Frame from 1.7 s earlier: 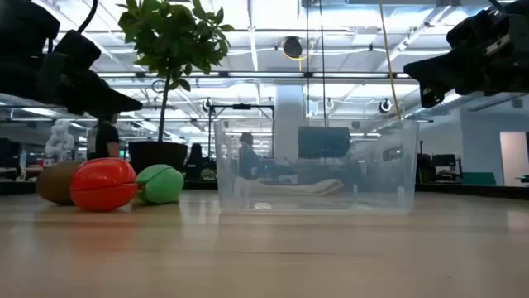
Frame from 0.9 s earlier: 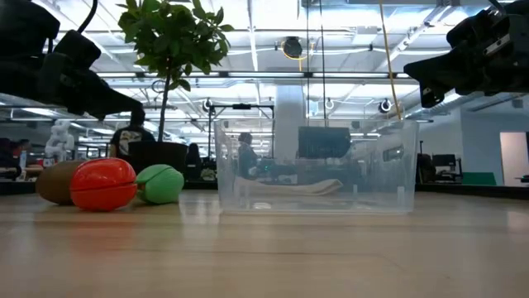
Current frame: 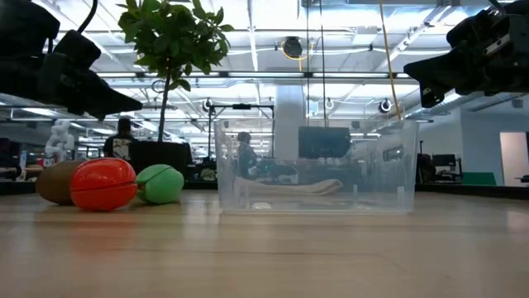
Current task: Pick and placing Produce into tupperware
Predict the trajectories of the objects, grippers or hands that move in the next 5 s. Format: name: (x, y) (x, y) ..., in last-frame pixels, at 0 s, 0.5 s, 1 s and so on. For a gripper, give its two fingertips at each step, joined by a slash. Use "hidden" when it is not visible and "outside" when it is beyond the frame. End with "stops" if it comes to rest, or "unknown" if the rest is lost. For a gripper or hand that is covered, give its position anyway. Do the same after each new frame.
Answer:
robot's left gripper: (142, 108)/(141, 108) (142, 108)/(141, 108) (142, 108)/(141, 108) (142, 108)/(141, 108) (142, 108)/(141, 108) (142, 108)/(141, 108) (142, 108)/(141, 108) (142, 108)/(141, 107) (144, 99)/(143, 99) (147, 75)/(146, 74) (140, 41)/(138, 40)

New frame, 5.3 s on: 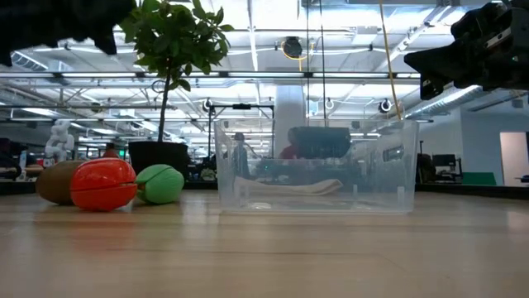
robot's left gripper: (136, 4)/(134, 2) outside (167, 23)/outside (136, 63)/(120, 36) (126, 104)/(104, 85) (114, 129)/(80, 122) (98, 155)/(57, 146) (98, 162)/(54, 157) (88, 186)/(41, 187) (84, 198)/(35, 200) (93, 200)/(44, 203)

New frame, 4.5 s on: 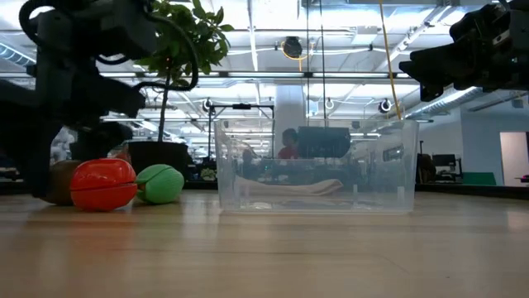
brown toy kiwi: (66, 183) (70, 182) (74, 180) (87, 163) (108, 123) (119, 67) (128, 20) (129, 25) (131, 30) (126, 54) (134, 18)
robot's left gripper: (84, 198)/(35, 200) (93, 200)/(44, 203) (86, 208)/(49, 212) (103, 185)/(71, 186) (114, 145)/(84, 143) (135, 93)/(111, 87) (158, 8)/outside (169, 10)/outside (156, 35)/(134, 21) (151, 59)/(130, 47) (159, 22)/(142, 4)

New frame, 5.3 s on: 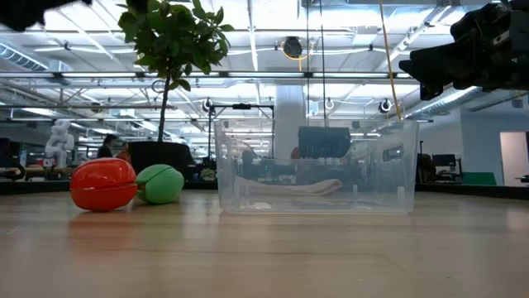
brown toy kiwi: hidden hidden hidden hidden hidden hidden (277, 9) (295, 56) (308, 93) (307, 120) (307, 147)
robot's left gripper: outside outside outside outside outside outside (293, 14)/outside (307, 74)/(300, 60) (319, 112)/(311, 100) (319, 161)/(310, 151) (318, 172)/(308, 163)

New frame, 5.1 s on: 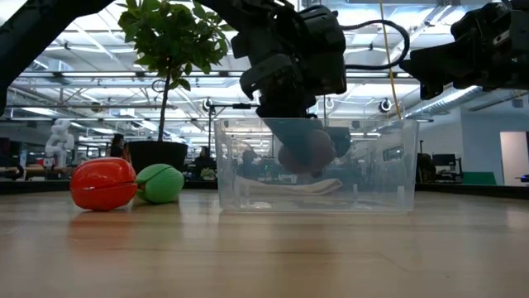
brown toy kiwi: (307, 152) (301, 161) (295, 169) (286, 171) (279, 173) (279, 175) (278, 178) stops
robot's left gripper: (316, 174)/(306, 166) (301, 191)/(290, 185) (303, 192)/(290, 186) (300, 194)/(277, 196) (293, 196)/(265, 193) (289, 197)/(261, 194) (292, 196)/(261, 194) (291, 185)/(261, 184) (314, 125)/(288, 119) (301, 91)/(280, 88) (257, 48)/(257, 47)

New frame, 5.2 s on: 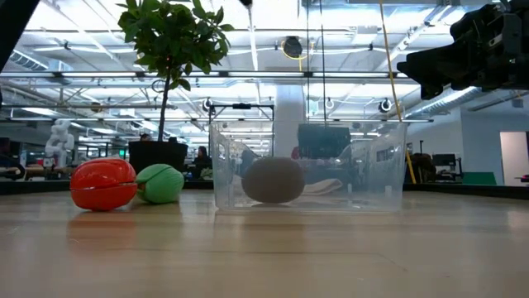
robot's left gripper: (248, 9)/(248, 9) outside outside outside outside (172, 5)/(172, 5) (155, 41)/(154, 41) (142, 68)/(142, 68) (142, 80)/(142, 80) (141, 81)/(141, 81) (141, 75)/(141, 75)
robot's right gripper: (404, 67)/(396, 73) (404, 67)/(396, 73) (404, 67)/(396, 73) (404, 67)/(396, 74) (404, 67)/(396, 74) (404, 67)/(396, 74) (404, 67)/(396, 74) (404, 77)/(397, 82) (398, 80)/(398, 80) (393, 78)/(393, 78) (361, 37)/(361, 37)

